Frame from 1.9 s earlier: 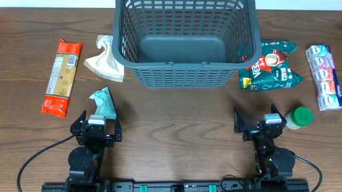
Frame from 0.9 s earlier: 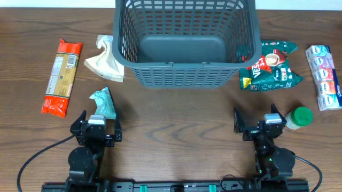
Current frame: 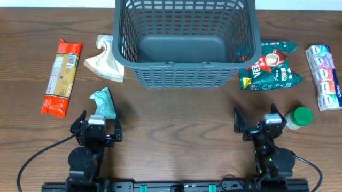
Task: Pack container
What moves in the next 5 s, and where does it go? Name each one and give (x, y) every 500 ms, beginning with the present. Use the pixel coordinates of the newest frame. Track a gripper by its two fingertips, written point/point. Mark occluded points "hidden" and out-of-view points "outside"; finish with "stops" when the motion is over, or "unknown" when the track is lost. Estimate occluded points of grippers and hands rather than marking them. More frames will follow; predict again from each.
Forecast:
right gripper: (235, 107)/(273, 104) (235, 107)/(273, 104) (235, 107)/(273, 104) (239, 106)/(276, 106) (256, 88)/(292, 89) (275, 65)/(311, 67) (295, 43)/(330, 45) (277, 47)/(310, 48) (268, 56)/(298, 58) (259, 66)/(284, 67) (265, 68)/(275, 70)

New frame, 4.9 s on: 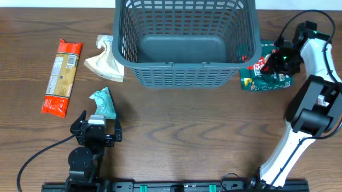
green Nescafe coffee bag: (267, 66) (266, 64) (273, 49) (283, 26) (270, 16) (224, 24) (200, 29) (203, 39) (200, 50) stops
right gripper: (264, 68)/(275, 70) (268, 67)/(276, 69) (276, 54)/(283, 58) (286, 36)/(293, 42) (275, 28)/(282, 34) (230, 32)/(237, 37) (204, 36)/(211, 40) (200, 38)/(217, 39) (197, 34)/(228, 33) (256, 15)/(294, 16) (303, 36)/(321, 39)

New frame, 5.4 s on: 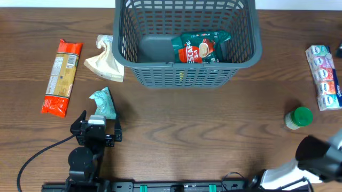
multicolour tissue multipack: (324, 78) (324, 78) (324, 78) (324, 78) (322, 76) (316, 72) (300, 55) (256, 37) (213, 22) (187, 28) (187, 30)
right gripper: (337, 52)/(341, 55) (311, 68)/(338, 70) (322, 79)/(340, 81) (322, 85)/(341, 89) (310, 88)/(333, 92) (302, 86)/(323, 91) (288, 71)/(308, 76) (252, 55)/(271, 51) (218, 42)/(236, 30) (202, 50)/(213, 35) (202, 48)/(211, 33)

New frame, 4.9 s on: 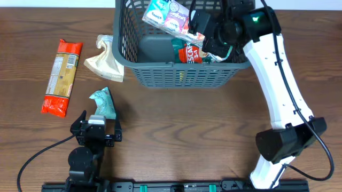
multicolour tissue multipack: (187, 30) (184, 33) (171, 54) stops
right gripper: (202, 48)/(212, 33) (200, 50)/(208, 35) (201, 52)/(218, 26) (233, 32)/(258, 24) (286, 41)/(315, 56) (289, 59)/(314, 80) (292, 78)/(314, 104) (294, 90)/(313, 119) (295, 91)/(312, 122) (297, 92)/(311, 124) (296, 95)/(309, 127)

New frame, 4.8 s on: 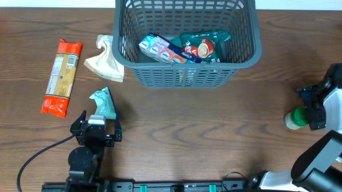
small jar with green lid: (298, 118) (298, 118) (298, 118) (299, 110) (300, 97) (301, 87) hidden hidden hidden (212, 52) (210, 48)
right gripper: (298, 93)/(311, 126) (294, 97)/(306, 130) (290, 102)/(300, 131) (290, 97)/(300, 122) (291, 87)/(302, 110) (287, 73)/(299, 93) (259, 47)/(274, 61) (231, 21)/(250, 29) (217, 32)/(240, 37) (203, 44)/(230, 46) (201, 32)/(231, 33)

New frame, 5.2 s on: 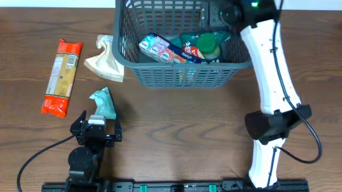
small jar with green lid: (208, 46) (202, 49) (200, 50) (198, 49) (196, 49) stops
left gripper: (85, 110)/(117, 113) (85, 110)/(117, 113) (85, 110)/(117, 113) (86, 110)/(118, 112) (87, 109)/(118, 112) (85, 106)/(118, 109) (80, 99)/(116, 101) (83, 101)/(119, 98) (82, 101)/(113, 96) (83, 100)/(112, 95) (86, 100)/(114, 96)
right gripper: (203, 21)/(235, 22) (265, 14)/(289, 30) (293, 29)/(316, 43) (294, 36)/(319, 49) (294, 37)/(319, 51) stops

